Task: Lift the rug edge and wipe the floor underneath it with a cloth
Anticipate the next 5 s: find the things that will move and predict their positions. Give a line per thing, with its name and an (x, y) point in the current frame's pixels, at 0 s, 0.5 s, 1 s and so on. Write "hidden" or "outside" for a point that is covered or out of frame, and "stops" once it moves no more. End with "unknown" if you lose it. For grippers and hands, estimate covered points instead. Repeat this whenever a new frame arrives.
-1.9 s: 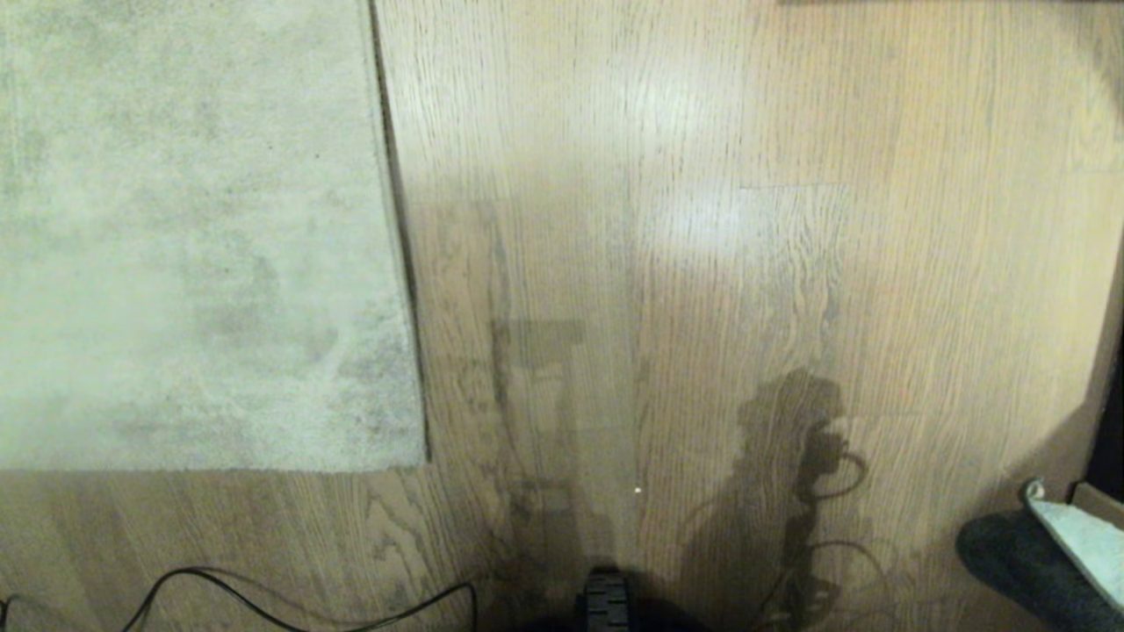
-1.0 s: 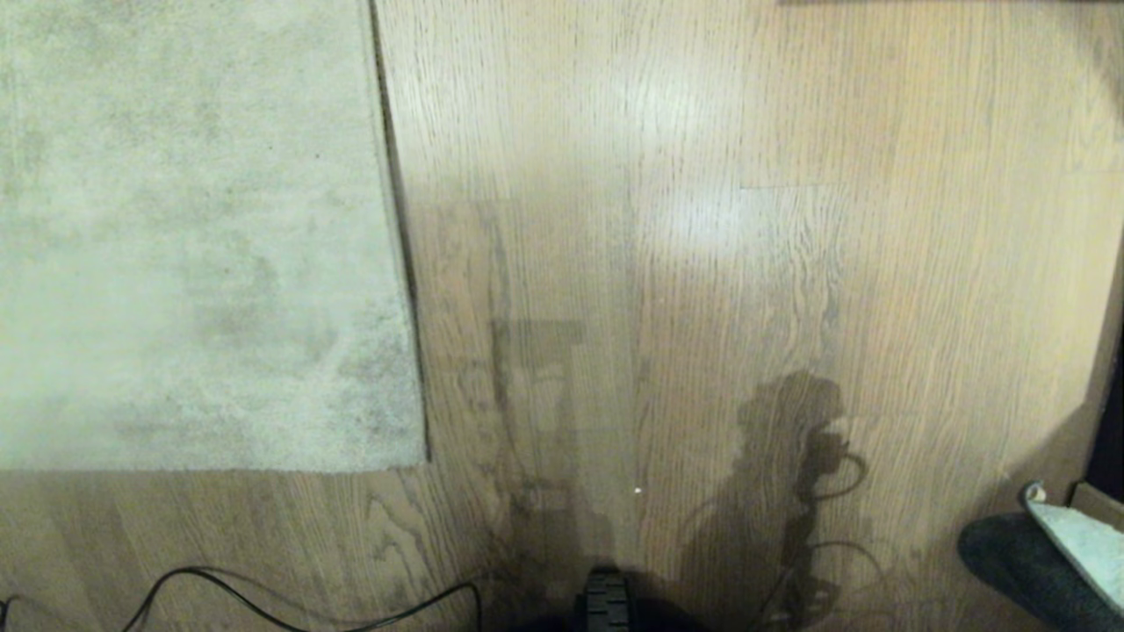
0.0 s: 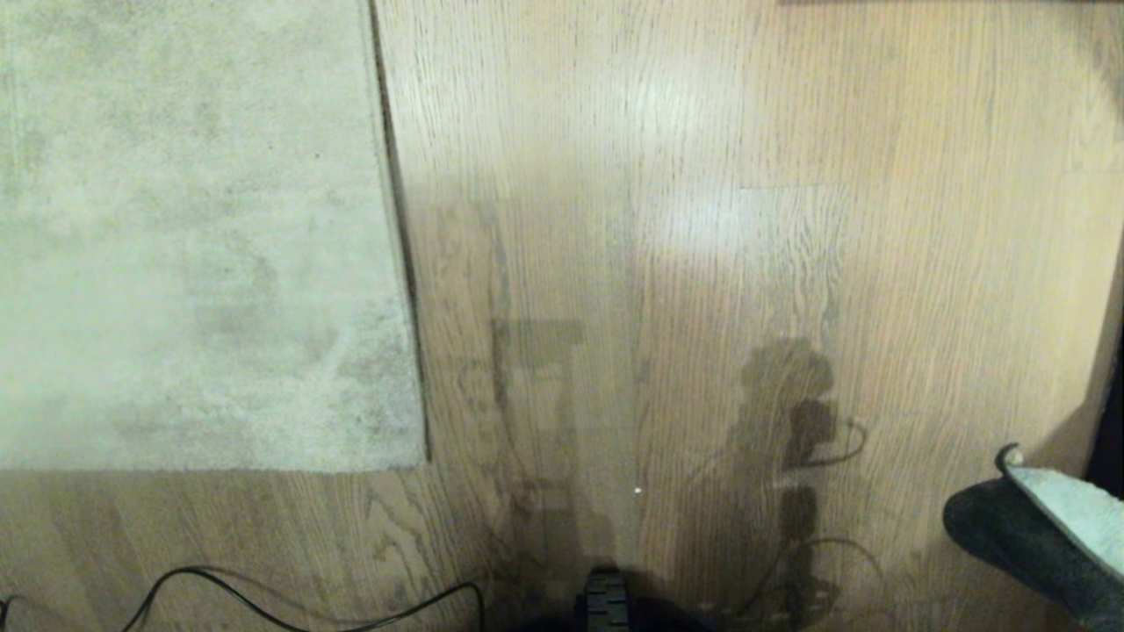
gray and white cloth: (1045, 541) (1020, 385) (981, 257) (935, 201) (916, 207) stops
robot's right gripper: outside outside (1049, 232) (973, 212) (944, 230) (937, 232) (940, 227) (949, 222) (957, 231) (969, 257) (979, 273)

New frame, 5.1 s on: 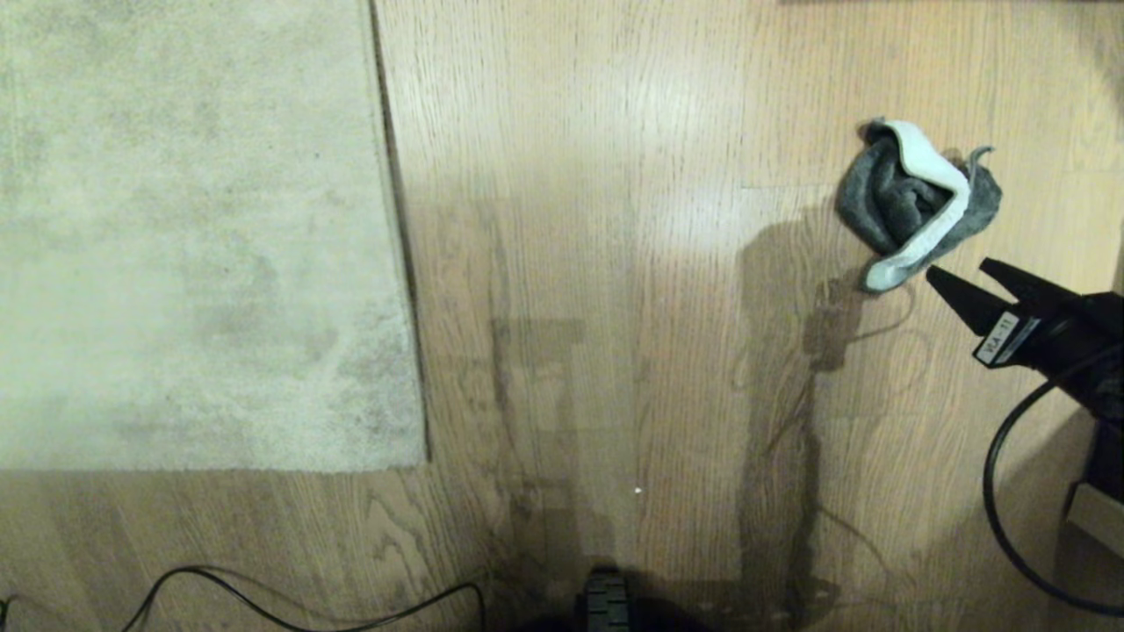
robot's right gripper: (980, 280) (997, 337) (1015, 396) (1026, 446) (1075, 541) outside outside outside outside outside outside

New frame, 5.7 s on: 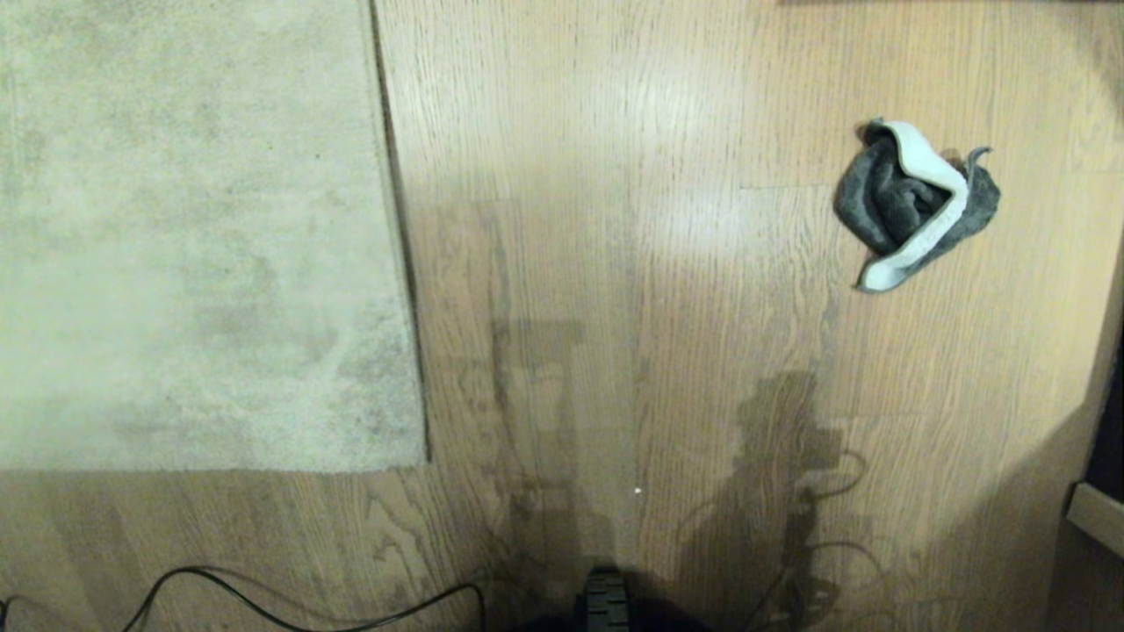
gray and white cloth: (913, 200) (913, 200) (899, 211) (865, 239) (835, 269) (811, 297) (793, 323) (779, 349) (769, 375) (759, 400) (753, 427)

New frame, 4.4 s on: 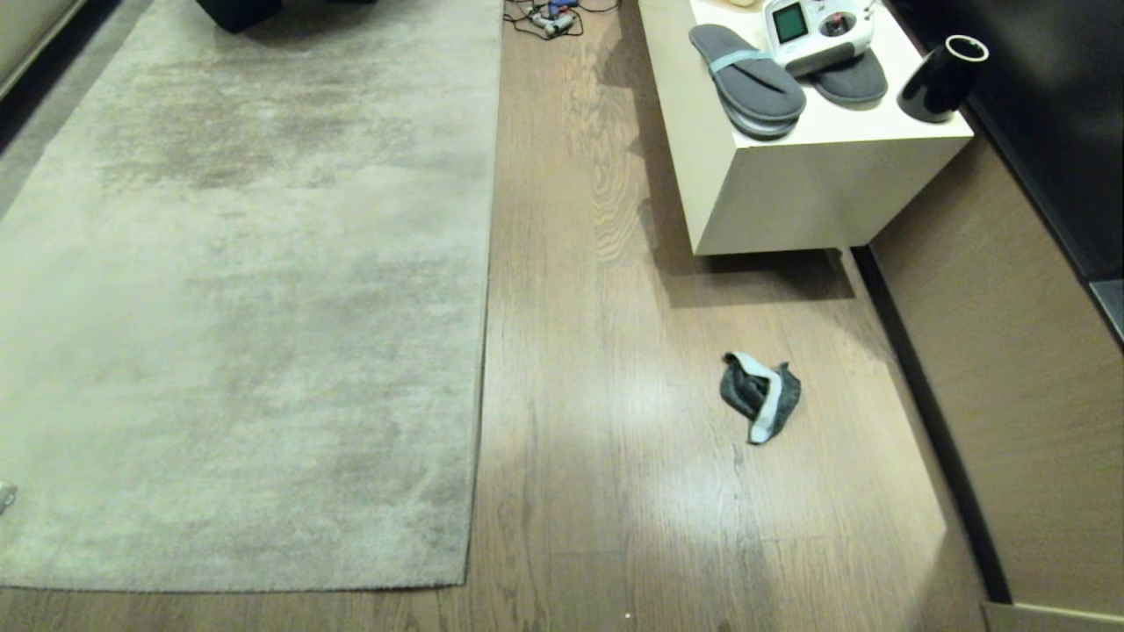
gray and white cloth: (760, 395) (755, 421) (749, 448) (743, 474) (740, 497) (739, 507) (739, 509) (739, 509) (739, 510) (736, 517) (730, 532)

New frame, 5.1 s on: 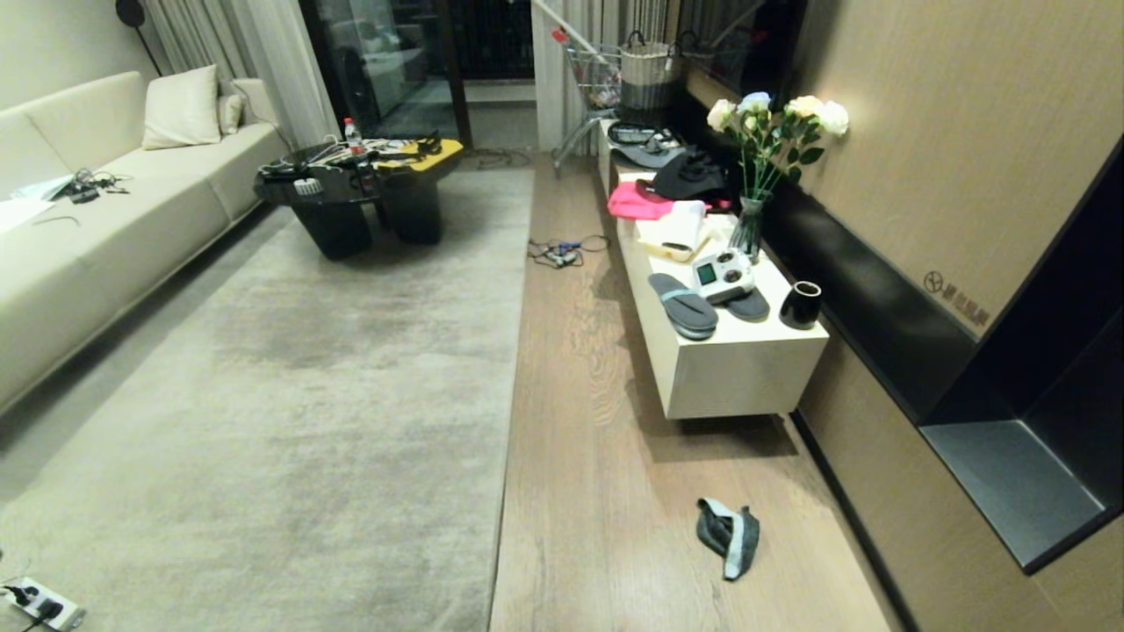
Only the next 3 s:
gray and white cloth: (729, 535) (721, 549) (716, 561) (713, 569) stops

